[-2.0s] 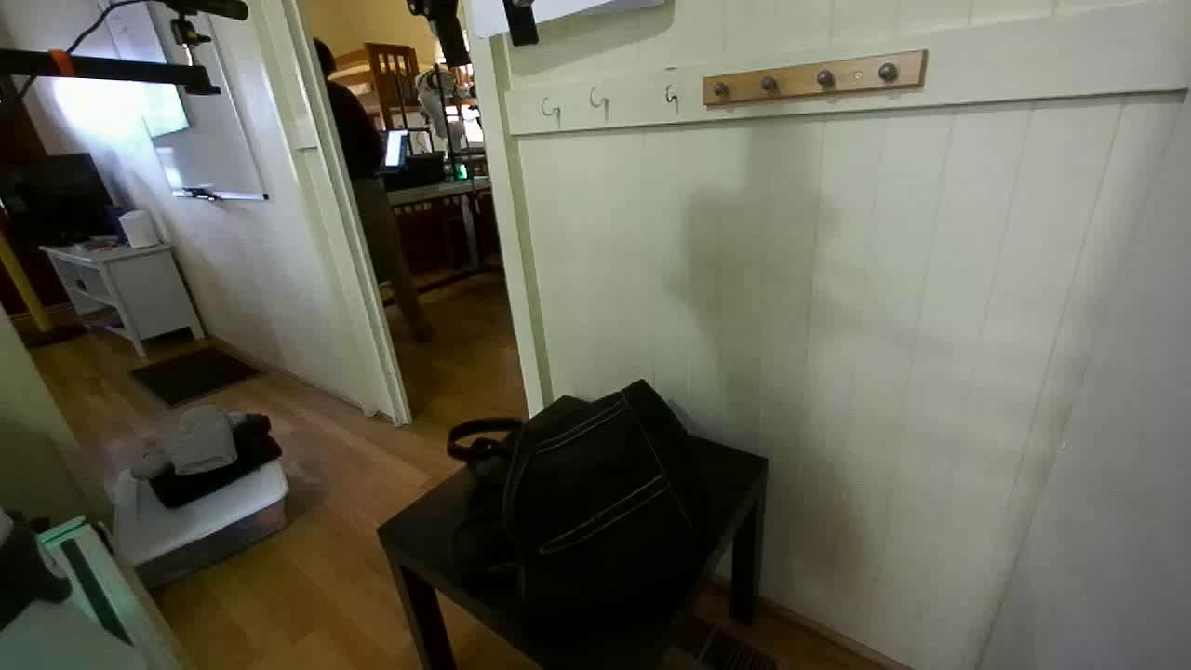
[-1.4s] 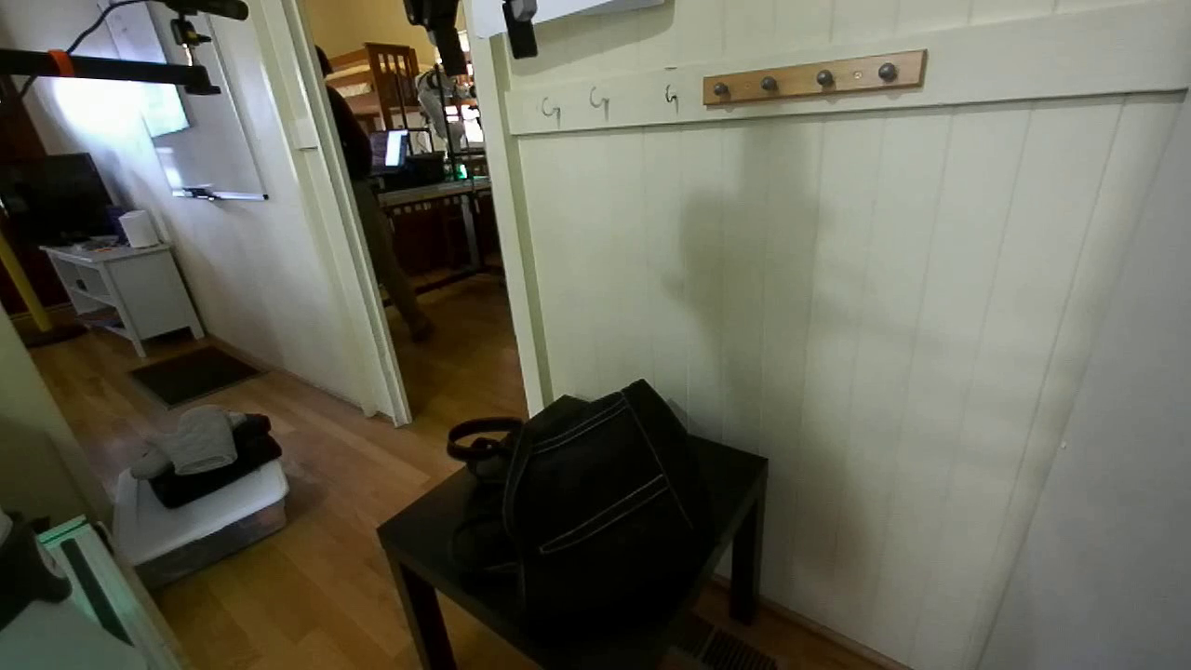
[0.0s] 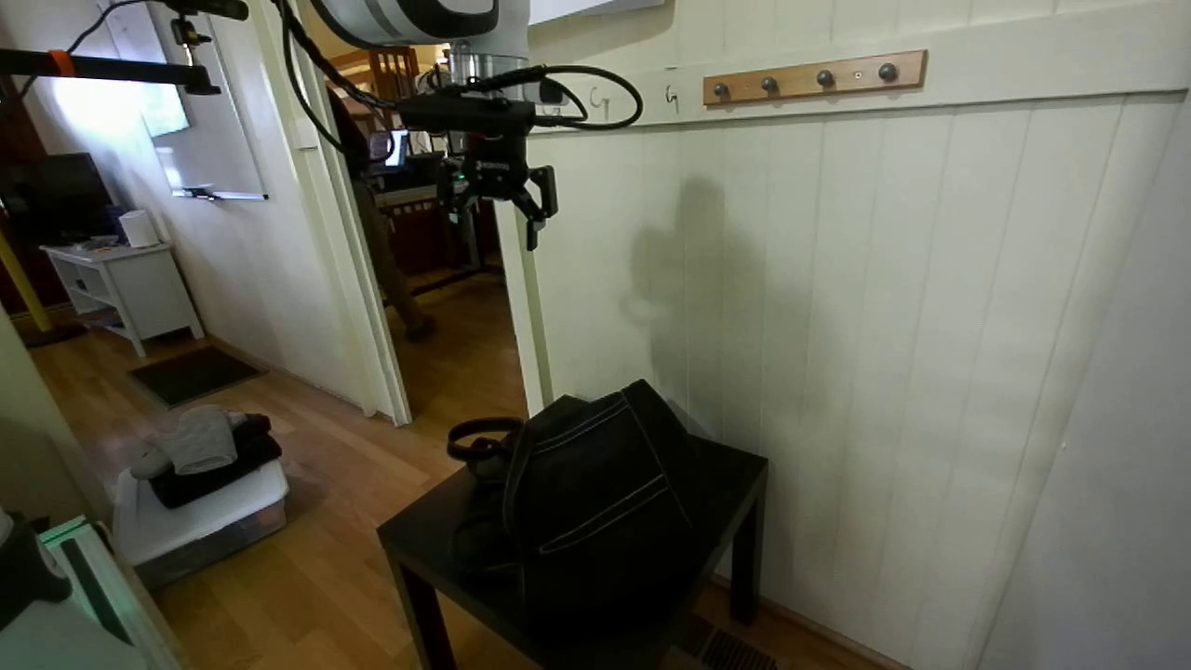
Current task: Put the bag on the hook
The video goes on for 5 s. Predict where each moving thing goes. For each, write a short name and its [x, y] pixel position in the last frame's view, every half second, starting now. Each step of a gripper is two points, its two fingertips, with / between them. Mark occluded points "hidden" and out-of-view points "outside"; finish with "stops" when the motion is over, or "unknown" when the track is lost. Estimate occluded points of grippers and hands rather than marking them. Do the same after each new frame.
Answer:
gripper: [531, 248]/[470, 243] [525, 267]/[465, 258] [512, 318]/[455, 307] [507, 342]/[454, 330] [511, 342]/[459, 330] [507, 369]/[457, 356] [522, 387]/[474, 381] [531, 398]/[486, 394] [532, 404]/[487, 398] [529, 434]/[485, 426] [540, 448]/[498, 441]

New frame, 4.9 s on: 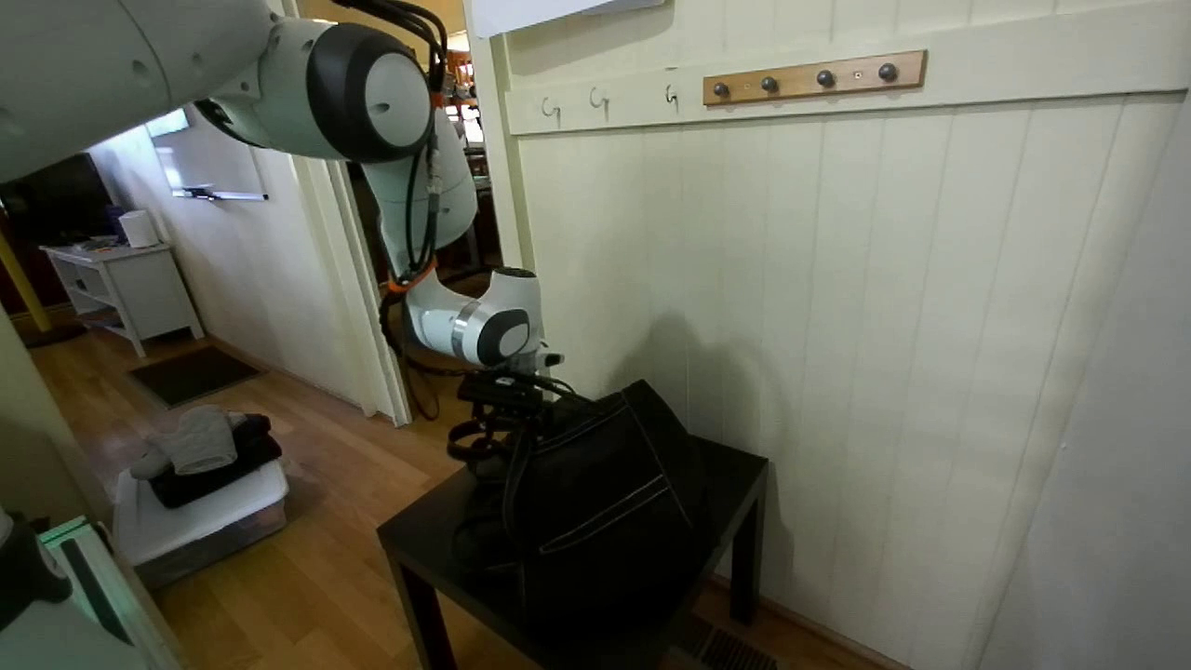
black tote bag: [592, 502] [592, 502] [593, 501] [594, 500] [595, 497] [596, 493] [599, 487] [601, 479] [601, 473] [604, 458] [608, 441]
gripper: [536, 446]/[493, 438] [549, 453]/[508, 449] [545, 454]/[522, 452] [537, 443]/[534, 443] [540, 426]/[537, 426] [549, 403]/[546, 403] [570, 378]/[567, 378] [597, 343]/[594, 343] [606, 323]/[603, 323] [617, 317]/[614, 317] [672, 240]/[669, 241]

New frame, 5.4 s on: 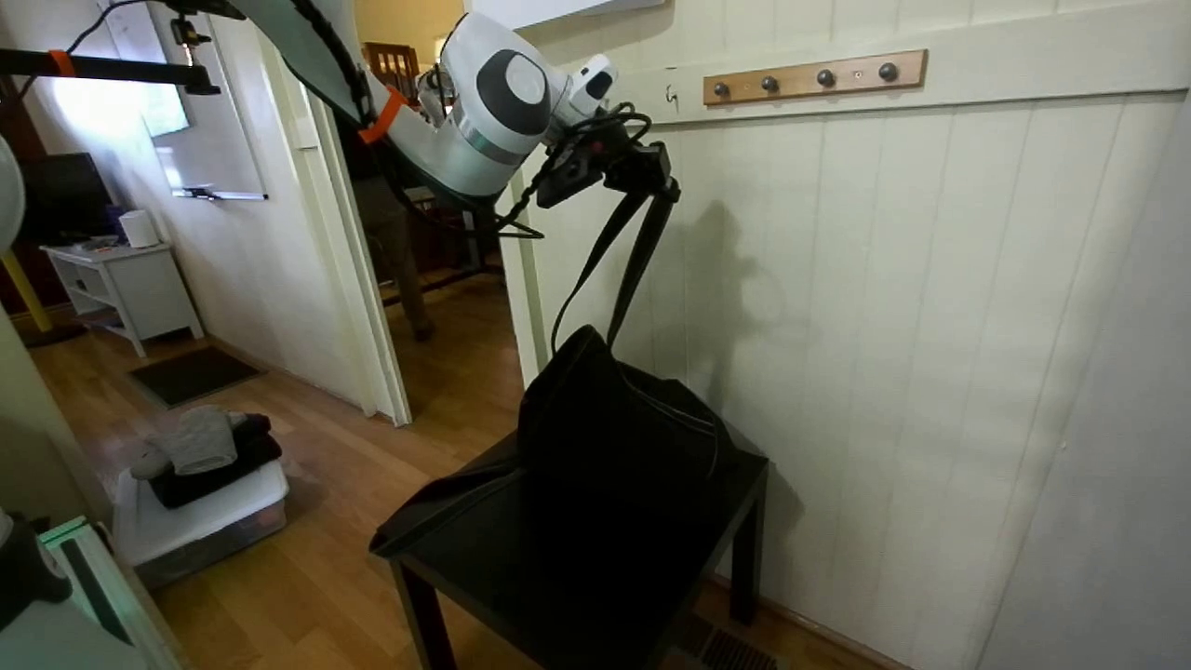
black tote bag: [610, 428] [607, 404] [603, 381] [628, 361] [656, 342] [672, 330] [666, 333] [668, 336] [646, 345] stops
gripper: [675, 197]/[672, 198] [672, 158]/[669, 159] [673, 127]/[670, 128] [682, 78]/[679, 80] [694, 32]/[691, 34] [695, 24]/[692, 26] [696, 39]/[694, 41] [695, 50]/[693, 52] [666, 79]/[664, 80] stops

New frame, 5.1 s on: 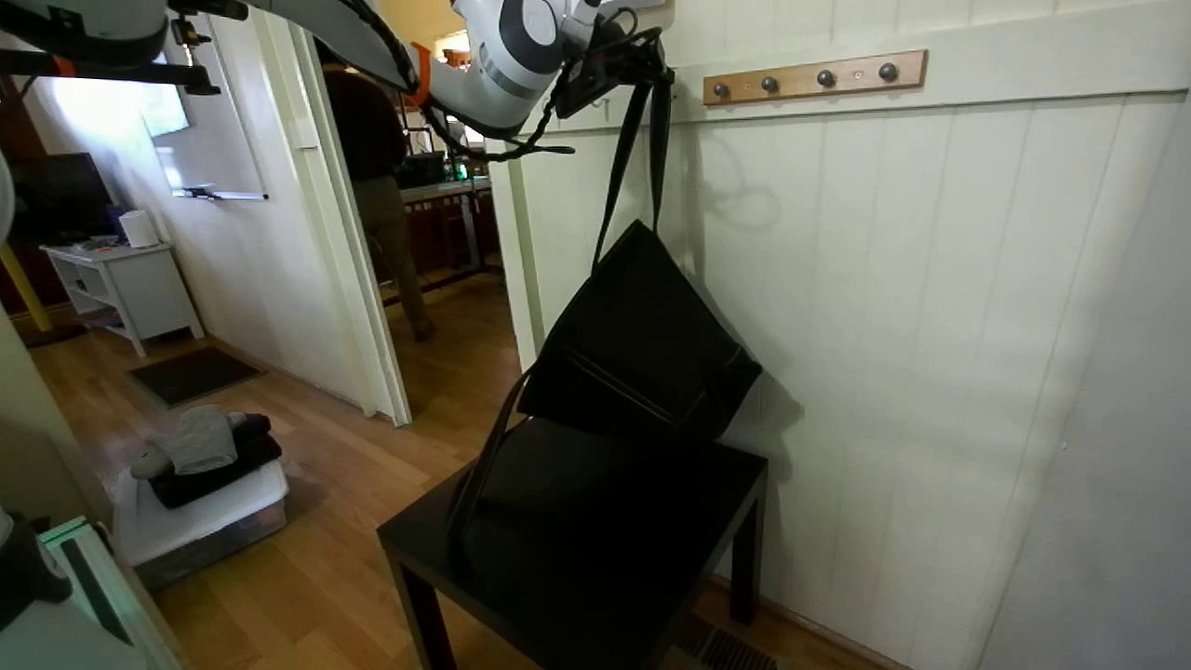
black tote bag: [636, 344] [640, 341] [645, 339] [653, 344] [659, 347] [662, 347] [660, 346] [648, 349] [635, 352] stops
gripper: [672, 78]/[669, 80] [680, 70]/[677, 71] [690, 70]/[688, 72] [695, 77]/[693, 78] [696, 79]/[691, 82] [706, 66]/[681, 81] [711, 58]/[676, 79] [690, 71]/[653, 86] [677, 81]/[638, 93] [694, 67]/[655, 81] [713, 68]/[673, 84]

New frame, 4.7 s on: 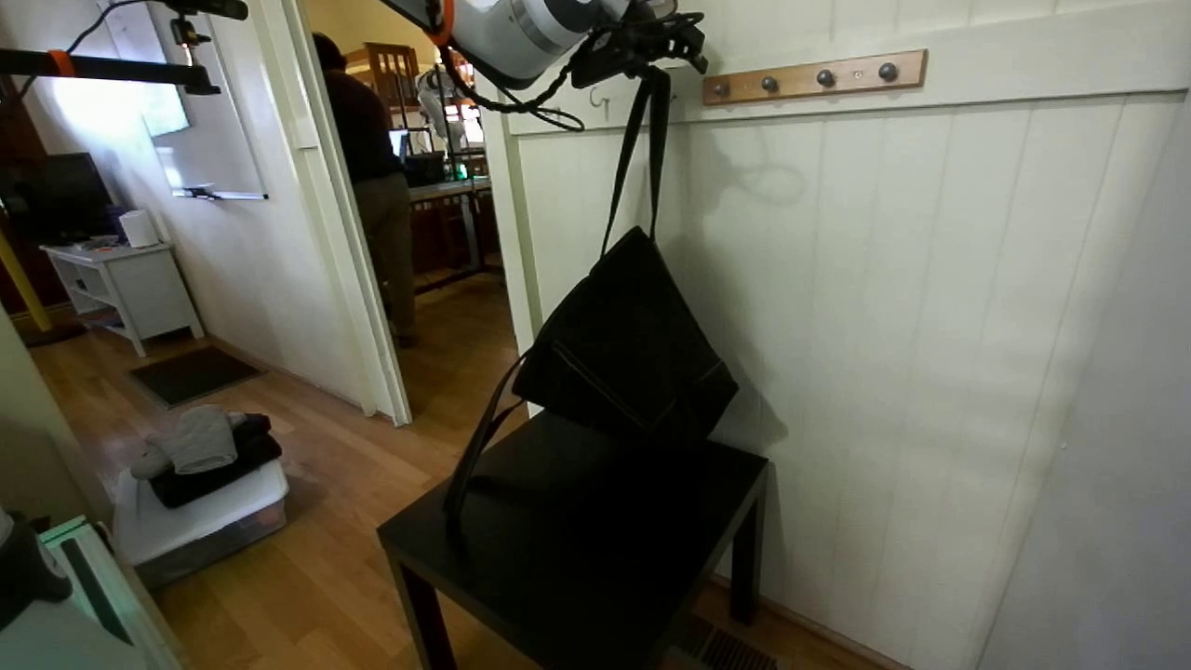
black tote bag: [625, 346] [638, 348] [652, 353] [668, 360] [680, 363] stops
gripper: [704, 68]/[664, 83] [720, 66]/[679, 81] [722, 66]/[683, 80] [732, 79]/[694, 95] [726, 86]/[688, 104] [715, 102]/[676, 118] [706, 114]/[665, 128] [688, 135]/[646, 146] [667, 143]/[623, 154] [656, 154]/[609, 163] [652, 159]/[603, 167]

